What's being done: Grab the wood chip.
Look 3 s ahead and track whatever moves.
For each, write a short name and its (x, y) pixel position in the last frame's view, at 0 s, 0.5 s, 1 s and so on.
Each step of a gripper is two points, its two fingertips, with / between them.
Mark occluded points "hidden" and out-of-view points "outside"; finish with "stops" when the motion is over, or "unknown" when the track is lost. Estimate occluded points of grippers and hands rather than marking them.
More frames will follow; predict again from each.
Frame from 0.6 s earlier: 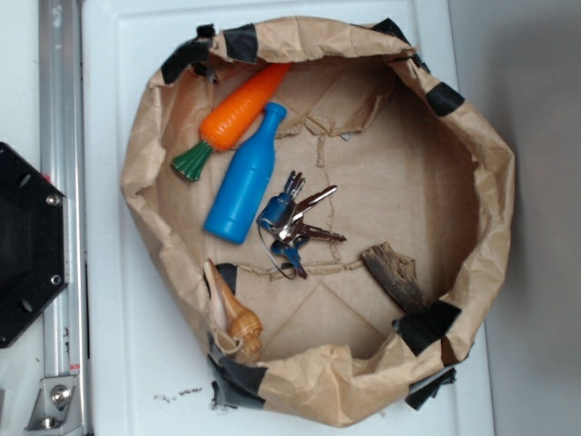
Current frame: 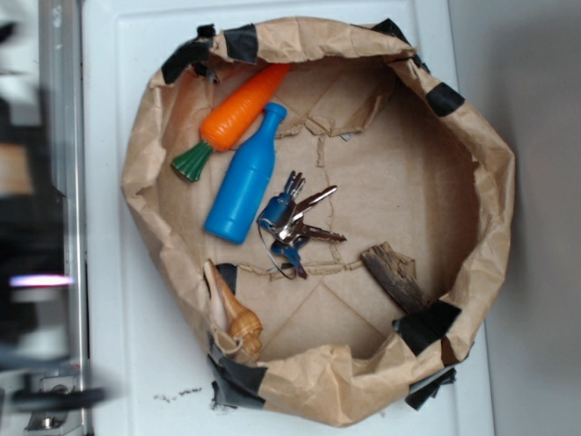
black robot gripper: outside (325, 104)/(321, 272) (352, 145)/(352, 272) (391, 192)/(372, 290) (409, 246)/(382, 297) (375, 243)/(362, 270) (350, 222)/(341, 252)

